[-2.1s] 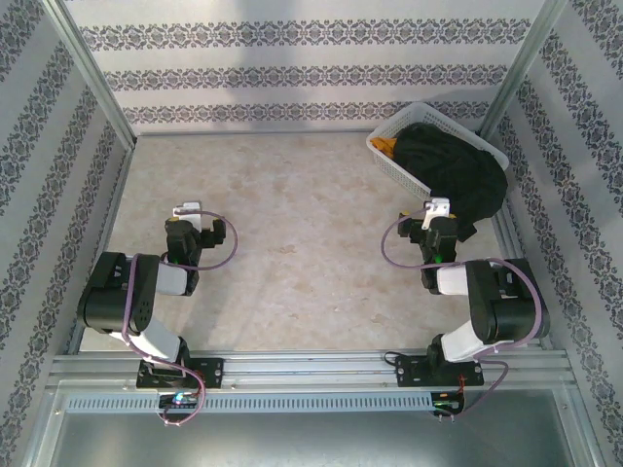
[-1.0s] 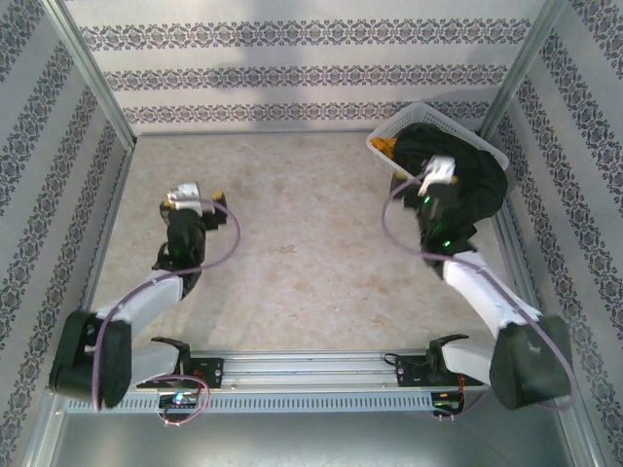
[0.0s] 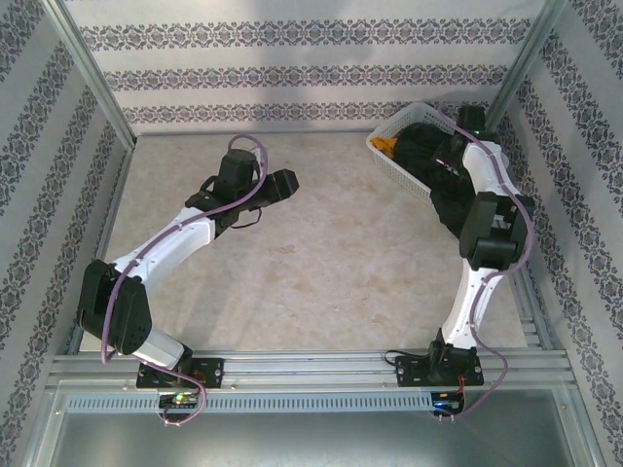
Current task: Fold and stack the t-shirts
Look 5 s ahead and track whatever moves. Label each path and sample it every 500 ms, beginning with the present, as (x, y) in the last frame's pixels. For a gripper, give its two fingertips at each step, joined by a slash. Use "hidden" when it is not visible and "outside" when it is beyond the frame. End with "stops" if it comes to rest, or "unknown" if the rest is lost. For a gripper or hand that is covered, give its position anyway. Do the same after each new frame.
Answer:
black t-shirt: (453, 173) (404, 156) (355, 138) (321, 156) (296, 198) (271, 239) (273, 228) (284, 185) (300, 170) (321, 147) (282, 141)
robot's left gripper: (279, 188)/(296, 182) (278, 190)/(287, 186) (261, 193)/(271, 188) (209, 210)/(232, 198) (203, 248)/(220, 232) (209, 270)/(226, 255) (215, 233)/(215, 233) (192, 161)/(193, 161) (206, 128)/(206, 128) (230, 66)/(230, 66) (205, 45)/(205, 45)
robot's right gripper: (444, 161)/(462, 173) (458, 132)/(460, 133) (393, 71)/(395, 72) (317, 173)/(338, 174) (326, 217)/(344, 220) (311, 249)/(329, 251) (328, 241)/(329, 241) (356, 162)/(357, 162) (377, 141)/(377, 141) (405, 124)/(405, 125) (290, 174)/(290, 174)

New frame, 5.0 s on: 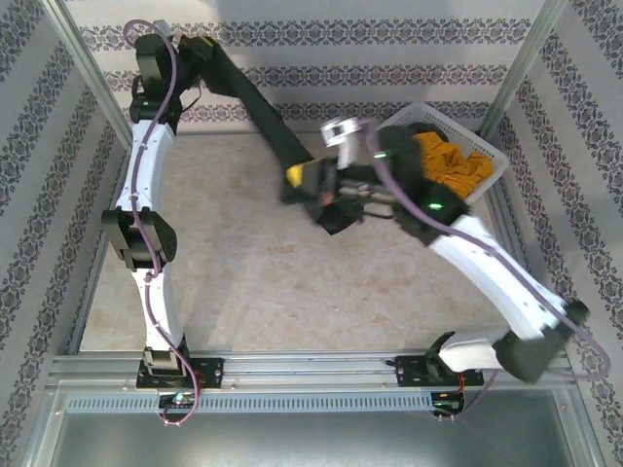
black t-shirt: (282, 141) (243, 203) (235, 215) (235, 215) (236, 215) (242, 216) (238, 220) stops
robot's left gripper: (206, 44)/(206, 44) (179, 163)/(198, 148) (179, 261)/(194, 246) (171, 290)/(184, 273) (173, 291)/(181, 281) (176, 289)/(181, 282) (173, 285)/(179, 278) (173, 284)/(179, 276) (178, 279)/(184, 270) (198, 265)/(203, 256) (234, 253)/(240, 245)
robot's right gripper: (294, 172)/(294, 172) (264, 225)/(278, 224) (340, 214)/(357, 219) (353, 222)/(365, 228) (355, 217)/(356, 217) (348, 201)/(349, 201) (294, 240)/(303, 240) (335, 218)/(346, 222) (329, 233)/(336, 236) (331, 231)/(334, 232) (330, 225)/(339, 227)

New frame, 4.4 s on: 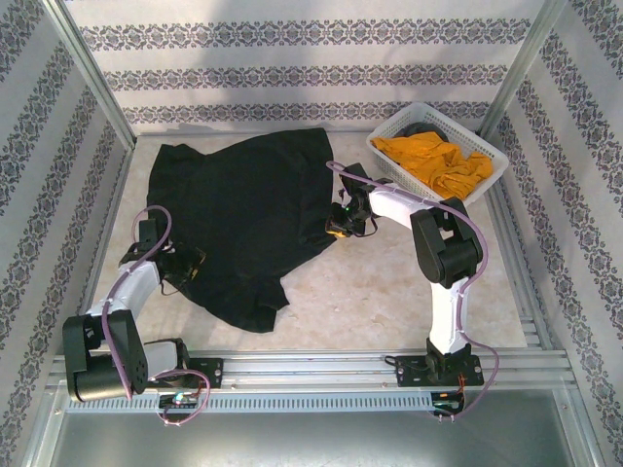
black t-shirt: (238, 220) (238, 220) (238, 220) (238, 220) (247, 218) (250, 217) (250, 217) (250, 217) (253, 216) (258, 218) (258, 218)
robot's left gripper: (197, 268)/(202, 259) (233, 253)/(239, 245) (234, 252)/(240, 244) (235, 252)/(240, 244) (235, 252)/(241, 244) (236, 269)/(242, 262) (236, 269)/(242, 262) (236, 269)/(241, 263) (233, 269)/(238, 263) (215, 274)/(221, 268) (206, 261)/(218, 249)
robot's right gripper: (331, 231)/(334, 232) (330, 227)/(341, 230) (326, 227)/(334, 229) (331, 230)/(333, 230) (343, 220)/(344, 221) (345, 219)/(348, 220) (345, 224)/(350, 225) (347, 225)/(347, 225) (366, 211)/(367, 211) (397, 224)/(401, 226) (387, 221)/(401, 228)

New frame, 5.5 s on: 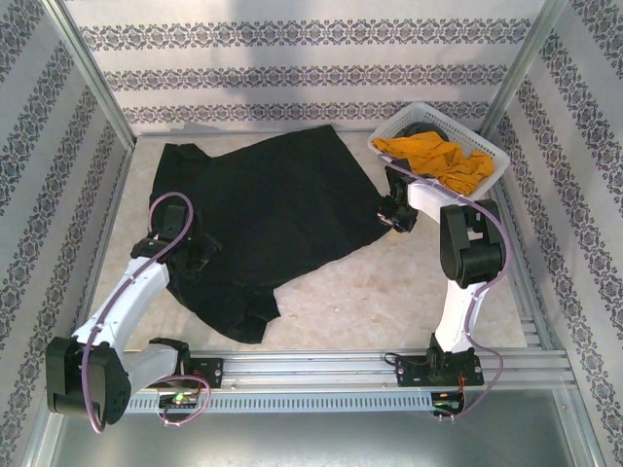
black t-shirt: (258, 218) (274, 219) (271, 218) (268, 218) (262, 216) (261, 216) (261, 211) (258, 176) (275, 200) (292, 225) (261, 133)
robot's left gripper: (202, 263)/(215, 250) (188, 293)/(201, 276) (197, 311)/(204, 300) (195, 287)/(195, 286) (177, 284)/(186, 271) (190, 300)/(198, 289) (185, 248)/(185, 248) (154, 186)/(155, 186) (97, 158)/(97, 157) (144, 159)/(145, 158) (130, 90)/(130, 89)
robot's right gripper: (389, 224)/(395, 227) (412, 215)/(413, 215) (411, 214)/(411, 215) (400, 221)/(400, 221) (388, 230)/(388, 231) (386, 230)/(386, 231) (377, 212)/(378, 212) (384, 155)/(385, 155) (434, 115)/(435, 115) (389, 111)/(389, 111) (370, 31)/(370, 31)

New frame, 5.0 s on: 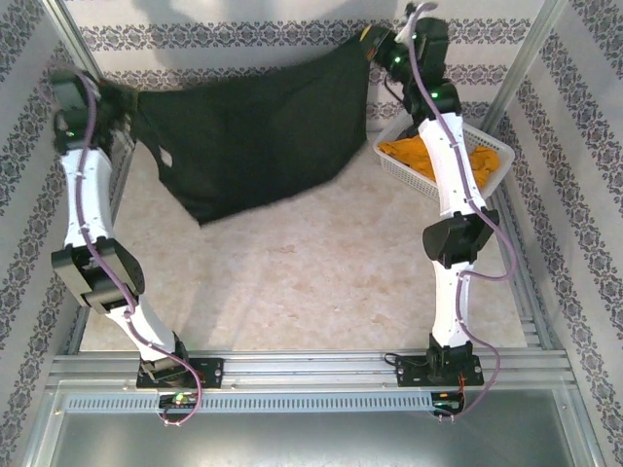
black t-shirt: (261, 133) (237, 110) (250, 197) (247, 202) (255, 206) (265, 212) (264, 214) (263, 216) (263, 216) (263, 217) (269, 225)
robot's left gripper: (132, 93)/(132, 92) (114, 142)/(114, 139) (167, 256)/(172, 238) (185, 265)/(191, 251) (211, 283)/(218, 271) (214, 291)/(223, 276) (195, 325)/(205, 309) (201, 328)/(202, 327) (209, 324)/(209, 324) (202, 320)/(202, 320) (196, 320)/(196, 320)
robot's right gripper: (368, 33)/(369, 33) (404, 89)/(404, 89) (381, 207)/(397, 218) (337, 218)/(348, 222) (352, 235)/(363, 241) (368, 227)/(380, 234) (367, 237)/(381, 245) (383, 248)/(396, 258) (391, 255)/(401, 264) (397, 259)/(397, 259) (401, 274)/(402, 274)

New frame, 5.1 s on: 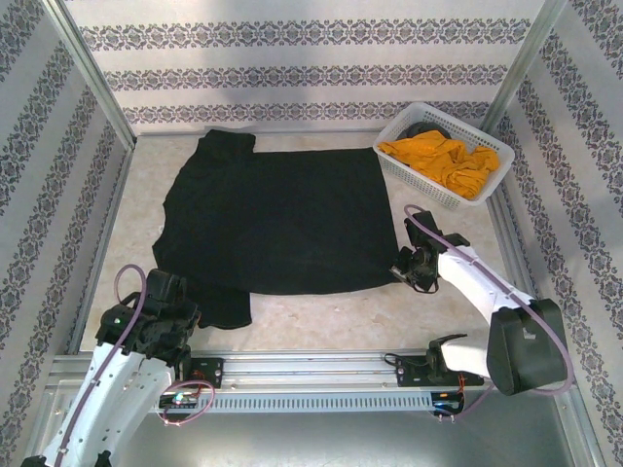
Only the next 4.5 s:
black t-shirt: (270, 227) (271, 218) (272, 210) (273, 204) (274, 203) (275, 201) (275, 200) (275, 200) (273, 202) (272, 211)
robot's left gripper: (196, 320)/(196, 320) (205, 271)/(205, 271) (190, 218)/(190, 218) (187, 204)/(187, 203) (187, 197)/(187, 197) (185, 194)/(189, 188) (162, 229)/(171, 215) (159, 267)/(167, 251) (161, 271)/(166, 263) (159, 269)/(159, 269)
robot's right gripper: (402, 277)/(402, 277) (395, 253)/(395, 253) (392, 223)/(392, 224) (393, 211)/(393, 212) (392, 210)/(393, 210) (389, 200)/(393, 204) (393, 217)/(403, 226) (387, 237)/(397, 247) (390, 244)/(393, 248) (392, 250)/(393, 250)

